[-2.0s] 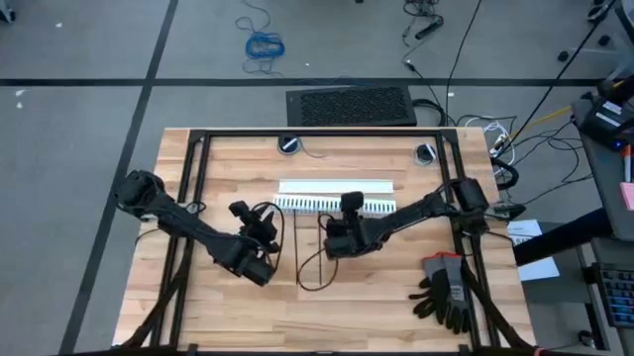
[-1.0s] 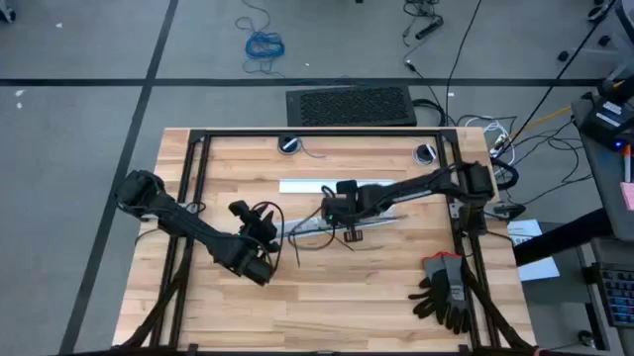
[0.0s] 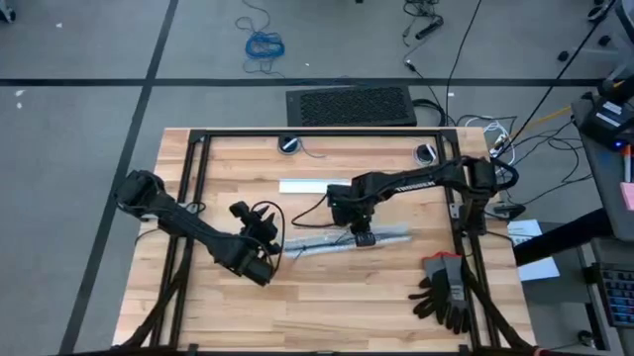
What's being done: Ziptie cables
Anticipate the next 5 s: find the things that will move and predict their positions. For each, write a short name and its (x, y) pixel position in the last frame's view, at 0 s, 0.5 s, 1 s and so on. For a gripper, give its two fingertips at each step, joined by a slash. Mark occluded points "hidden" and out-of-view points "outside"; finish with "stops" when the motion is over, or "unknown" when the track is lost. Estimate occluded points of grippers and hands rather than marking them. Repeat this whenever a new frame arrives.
black zip tie: (298, 255) (296, 259) (295, 260) (295, 260) (295, 261) (297, 263) (297, 264) (298, 261) (300, 248) (300, 228) (300, 212)
black zip tie: (347, 230) (350, 227) (353, 220) (354, 216) stops
left gripper: (278, 235)/(274, 214) (278, 236)/(274, 215) (281, 234)/(277, 213) (287, 232)/(284, 210) (292, 233)/(290, 212) (291, 243)/(286, 228) (291, 251)/(285, 241) (295, 256)/(291, 247) (301, 252)/(297, 244) (303, 242)/(298, 235) (302, 234)/(298, 228)
right gripper: (350, 229)/(347, 225) (354, 223)/(351, 219) (354, 198)/(357, 189) (353, 203)/(357, 186) (355, 227)/(356, 207) (367, 231)/(367, 216) (373, 233)/(373, 222) (372, 233)/(372, 221) (370, 234)/(370, 222) (366, 237)/(366, 227) (359, 240)/(359, 230)

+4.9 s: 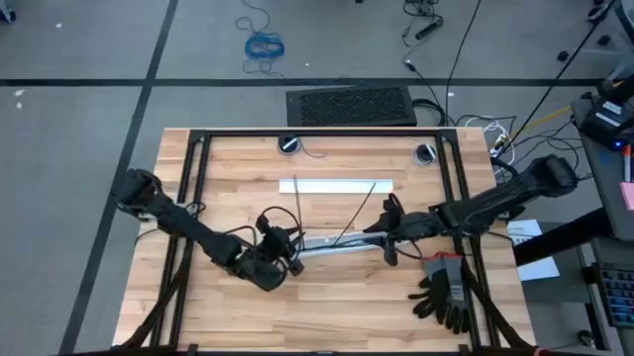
black zip tie: (355, 215) (354, 215) (352, 217) (345, 217) (334, 217) (330, 218) stops
left gripper: (304, 233)/(299, 227) (298, 237)/(295, 231) (297, 238)/(294, 232) (297, 238)/(294, 232) (297, 237)/(294, 232) (297, 240)/(294, 234) (298, 240)/(294, 235) (298, 242)/(294, 236) stops
right gripper: (363, 240)/(363, 230) (349, 235)/(349, 228) (344, 230)/(343, 224) (338, 230)/(337, 227) (329, 235)/(328, 232) (325, 236)/(324, 233) (327, 232)/(326, 229) (328, 231)/(327, 228) (329, 231)/(328, 226) (330, 230)/(328, 214) (332, 238)/(328, 222)

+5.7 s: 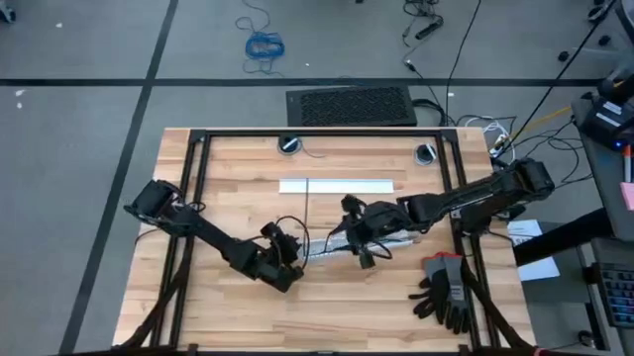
black zip tie: (306, 217) (306, 217) (306, 218) (306, 218) (306, 221) (308, 225) (319, 226) (323, 234) (326, 242) (326, 239) (324, 231)
black zip tie: (331, 223) (329, 219) (329, 218) (329, 218) (328, 218) (327, 218) (325, 218) (322, 218) (320, 219) (313, 220) (307, 219)
right gripper: (334, 249)/(329, 233) (332, 245)/(330, 230) (316, 236)/(314, 223) (308, 227)/(306, 218) (305, 227)/(304, 223) (308, 230)/(307, 227) (322, 234)/(320, 231) (329, 236)/(327, 233) (334, 237)/(332, 234) (335, 233)/(333, 228) (344, 230)/(341, 219)

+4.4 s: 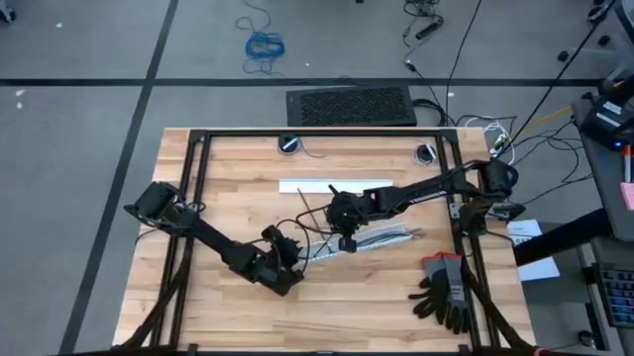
white slotted cable duct: (348, 243) (344, 241) (340, 239) (339, 239) (339, 240) (339, 240) (335, 243) (329, 247) (325, 248) (327, 248) (319, 249)
bundle of thin cables: (357, 242) (353, 240) (348, 237) (347, 237) (347, 238) (347, 238) (343, 242) (338, 247) (335, 249) (336, 249) (329, 250)
black zip tie: (326, 240) (325, 232) (323, 224) (324, 223) (326, 223) (326, 223) (323, 226) (321, 228) (321, 229) (321, 229) (312, 229)
black zip tie: (314, 221) (308, 220) (302, 219) (302, 218) (302, 218) (302, 218) (300, 219) (299, 220) (299, 220) (299, 220) (290, 221)
left gripper: (302, 247)/(299, 241) (298, 247)/(295, 241) (294, 247)/(290, 241) (293, 246)/(289, 240) (292, 244)/(288, 237) (289, 243)/(284, 237) (285, 245)/(280, 240) (279, 251)/(276, 246) (270, 255)/(267, 249) (256, 252)/(251, 246) (251, 246)/(246, 241)
right gripper: (333, 233)/(331, 230) (342, 231)/(339, 221) (352, 228)/(348, 211) (360, 231)/(357, 210) (368, 234)/(366, 213) (387, 227)/(384, 211) (386, 233)/(384, 220) (386, 243)/(384, 229) (390, 248)/(388, 235) (388, 247)/(386, 236) (382, 243)/(380, 228)

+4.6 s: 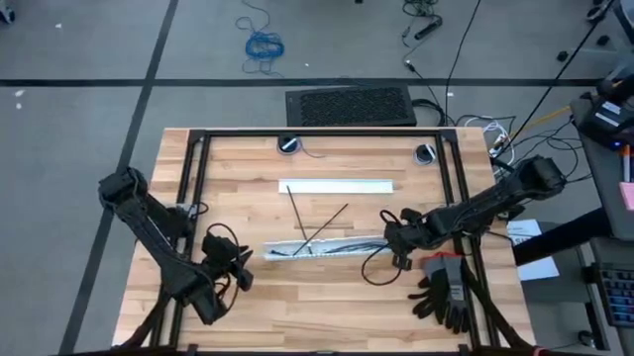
white slotted cable duct: (327, 248) (317, 250) (306, 251) stops
white duct cover: (336, 186) (336, 186) (336, 186) (336, 186) (335, 185) (335, 192) (336, 202) (337, 211) stops
bundle of thin cables: (336, 249) (327, 250) (319, 250) stops
black zip tie: (321, 229) (309, 229) (298, 229) stops
black zip tie: (299, 220) (287, 222) (276, 224) stops
left gripper: (253, 251)/(248, 245) (251, 245)/(246, 239) (249, 239)/(244, 234) (257, 241)/(254, 225) (267, 240)/(264, 222) (278, 235)/(276, 217) (288, 227)/(289, 211) (298, 220)/(303, 206) (301, 216)/(307, 202) stops
right gripper: (387, 247)/(385, 236) (381, 242)/(379, 226) (374, 237)/(372, 216) (361, 202)/(359, 184) (355, 191)/(354, 178) (353, 198)/(353, 185) (352, 207)/(351, 194) (351, 216)/(350, 203) (355, 217)/(354, 204) stops

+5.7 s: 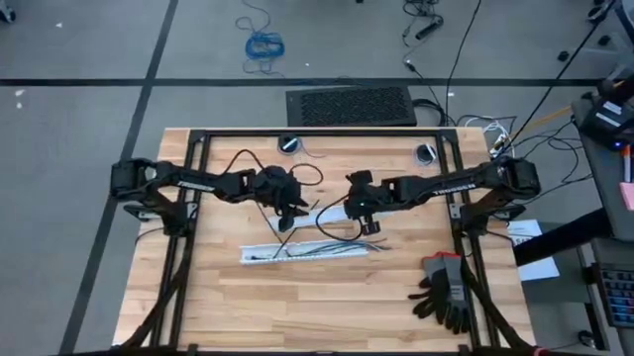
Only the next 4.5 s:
white duct cover: (328, 215) (329, 212) (330, 209) (335, 207) (344, 207) (347, 208) (348, 211) (350, 216) (352, 221) (356, 215)
left gripper: (308, 214)/(308, 206) (308, 217)/(308, 206) (307, 220)/(309, 206) (312, 227)/(315, 206) (326, 240)/(329, 206) (332, 248)/(336, 209) (333, 247)/(339, 212) (334, 244)/(342, 215) (336, 234)/(344, 218) (338, 220)/(345, 213)
right gripper: (354, 218)/(351, 203) (362, 213)/(359, 198) (370, 208)/(368, 194) (371, 207)/(369, 193) (361, 213)/(357, 197) (355, 218)/(350, 202) (353, 221)/(348, 207) (353, 224)/(346, 211) (358, 230)/(350, 218) (363, 233)/(356, 219)

